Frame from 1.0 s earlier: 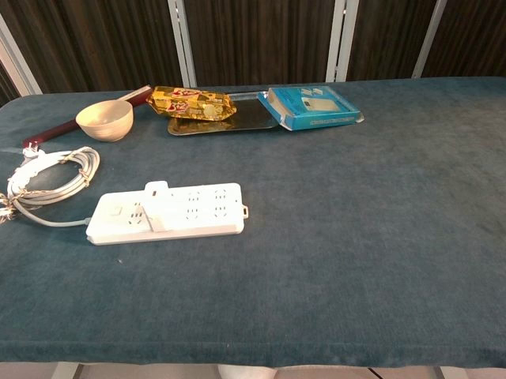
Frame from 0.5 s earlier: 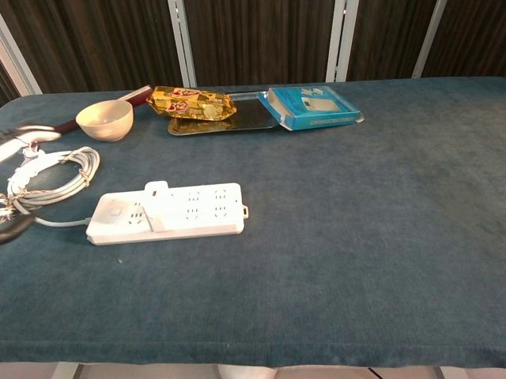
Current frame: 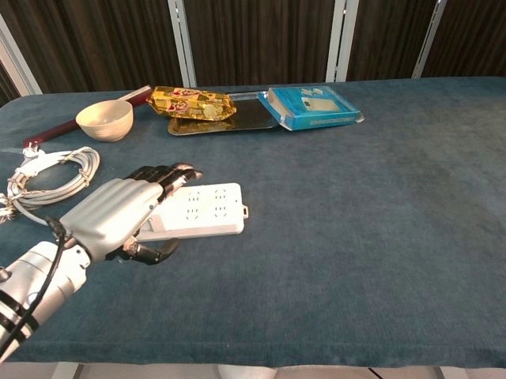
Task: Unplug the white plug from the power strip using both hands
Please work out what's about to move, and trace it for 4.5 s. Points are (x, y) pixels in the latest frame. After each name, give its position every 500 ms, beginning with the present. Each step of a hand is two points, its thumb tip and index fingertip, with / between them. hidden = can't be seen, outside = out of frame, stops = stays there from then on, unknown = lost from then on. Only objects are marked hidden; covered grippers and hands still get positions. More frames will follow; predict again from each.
white plug adapter: (158, 206) (155, 201) (158, 203) (170, 210) (181, 217) (182, 214) (160, 194) (65, 178) (9, 239) (8, 242)
white power strip: (166, 213) (161, 208) (165, 209) (179, 215) (191, 222) stops
left robot hand: (176, 240)/(202, 174) (171, 223)/(188, 164) (173, 225)/(188, 183) (186, 231)/(200, 192) (197, 239)/(212, 200) (199, 236)/(215, 197) (179, 216)/(195, 176) (88, 203)/(106, 155) (44, 238)/(60, 174) outside
right robot hand: outside outside (397, 184)/(342, 141) (319, 219)/(265, 190) (286, 235)/(236, 215) (284, 240)/(235, 226) (293, 223)/(242, 205) (337, 132)/(278, 102) (454, 101)/(402, 13) outside

